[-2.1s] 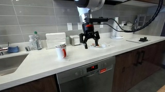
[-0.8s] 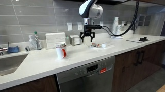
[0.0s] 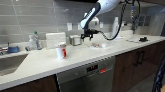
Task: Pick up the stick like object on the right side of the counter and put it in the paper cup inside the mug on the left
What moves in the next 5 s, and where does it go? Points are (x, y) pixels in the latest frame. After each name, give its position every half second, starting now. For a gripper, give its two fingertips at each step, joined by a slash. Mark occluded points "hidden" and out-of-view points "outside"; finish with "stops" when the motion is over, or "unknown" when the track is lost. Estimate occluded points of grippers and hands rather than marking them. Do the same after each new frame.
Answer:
thin wooden stir stick: (87, 45) (87, 45) (87, 45) (87, 45) (87, 45) (87, 45) (87, 45) (87, 45) (87, 44) (88, 42) (88, 40)
gripper: (90, 41)/(83, 41) (89, 40)/(83, 41) (90, 40)/(84, 41) (91, 42)/(85, 43) (91, 45)/(85, 46) (90, 45)/(86, 46) (87, 45)/(87, 45) (87, 45)/(87, 45) (87, 45)/(87, 45) (87, 43)/(87, 43) (89, 40)/(88, 40)

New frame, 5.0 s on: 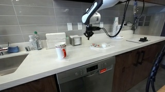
thin wooden stir stick: (88, 40) (87, 36) (84, 33) (82, 31) (79, 31) (74, 31) (68, 34) (66, 38) (64, 41) (64, 42) (63, 43)
gripper: (89, 40)/(88, 40) (87, 36)/(87, 36) (85, 32)/(85, 32) (83, 31)/(83, 31) (83, 31)/(83, 31) (75, 31)/(75, 31) (69, 33)/(69, 33) (68, 36)/(67, 36) (67, 39)/(67, 39) (65, 41)/(64, 41) (62, 41)/(61, 42)

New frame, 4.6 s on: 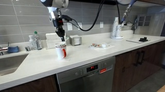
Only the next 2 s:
thin wooden stir stick: (64, 42) (63, 43) (62, 44) stops
gripper: (64, 41)/(64, 41) (62, 41)/(60, 42) (60, 34)/(56, 36) (58, 27)/(50, 27) (61, 20)/(53, 18)

